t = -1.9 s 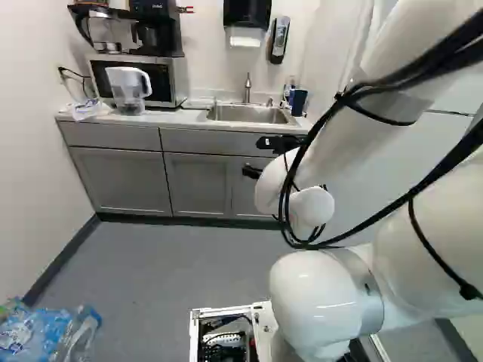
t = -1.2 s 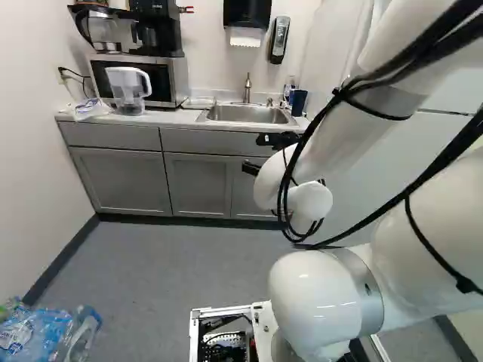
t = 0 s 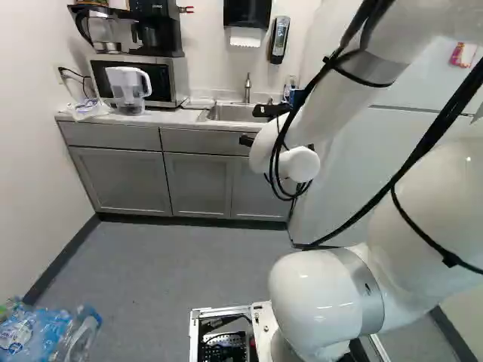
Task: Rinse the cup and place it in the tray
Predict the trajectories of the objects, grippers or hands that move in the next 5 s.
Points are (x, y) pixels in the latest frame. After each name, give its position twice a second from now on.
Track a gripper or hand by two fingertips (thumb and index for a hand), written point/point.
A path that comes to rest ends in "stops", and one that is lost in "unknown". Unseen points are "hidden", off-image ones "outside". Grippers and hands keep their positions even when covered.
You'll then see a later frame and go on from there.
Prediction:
black robot gripper: (241, 140)/(289, 143) (239, 133)/(286, 136) (238, 131)/(284, 134) (238, 130)/(284, 133) (238, 121)/(284, 124) (238, 112)/(284, 115) (238, 103)/(284, 106) (238, 95)/(284, 98) (239, 89)/(285, 92) (239, 82)/(285, 85) (239, 76)/(286, 79)

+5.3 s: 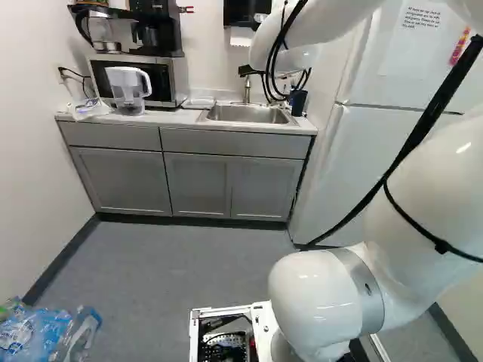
metal faucet lever: (248, 80) (248, 80) (247, 80) (248, 80) (250, 79) (251, 79) (238, 79) (224, 79) stops

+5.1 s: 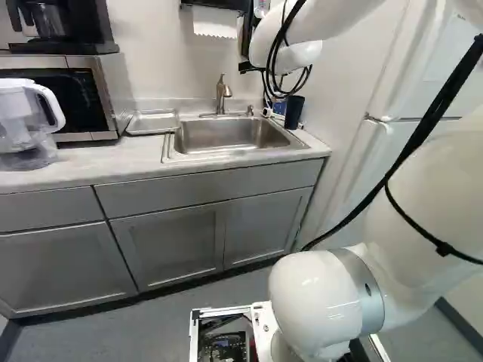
black robot gripper: (239, 68)/(286, 71) (239, 68)/(286, 71) (239, 68)/(286, 71) (237, 68)/(282, 71) (235, 67)/(278, 70) (231, 68)/(273, 71) (225, 72)/(265, 74) (222, 76)/(260, 78) stops

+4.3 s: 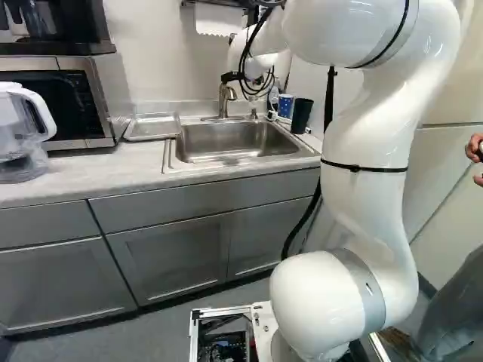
black robot gripper: (223, 78)/(259, 80) (223, 76)/(259, 78) (223, 74)/(259, 76) (222, 73)/(258, 74) (222, 73)/(258, 74) (221, 72)/(258, 74) (219, 73)/(258, 75) (215, 78)/(257, 78) (216, 87)/(260, 86) (221, 94)/(267, 92) (229, 98)/(276, 97)

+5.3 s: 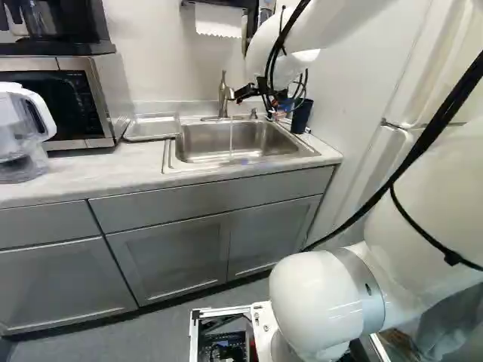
black robot gripper: (236, 99)/(283, 100) (250, 99)/(297, 103) (261, 99)/(307, 105) (272, 99)/(317, 107) (277, 103)/(320, 112) (278, 102)/(320, 113) (278, 98)/(318, 111) (278, 97)/(318, 110) (278, 100)/(319, 107) stops

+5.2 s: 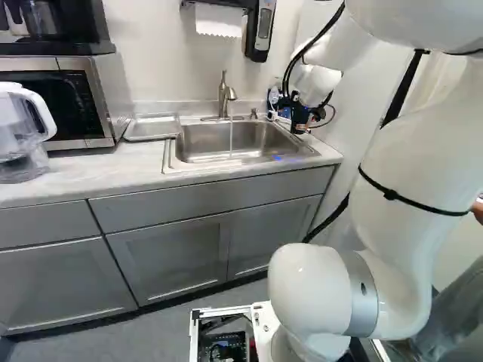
black robot gripper: (279, 106)/(320, 112) (281, 110)/(321, 117) (279, 110)/(319, 117) (279, 110)/(318, 116) (280, 109)/(318, 116) (287, 110)/(312, 115) stops
human hand: (478, 203)/(471, 207) (469, 204)/(460, 204) (466, 201)/(457, 200) (463, 198)/(456, 196) (463, 198)/(456, 195) (463, 198)/(456, 195) (463, 200)/(457, 197) stops

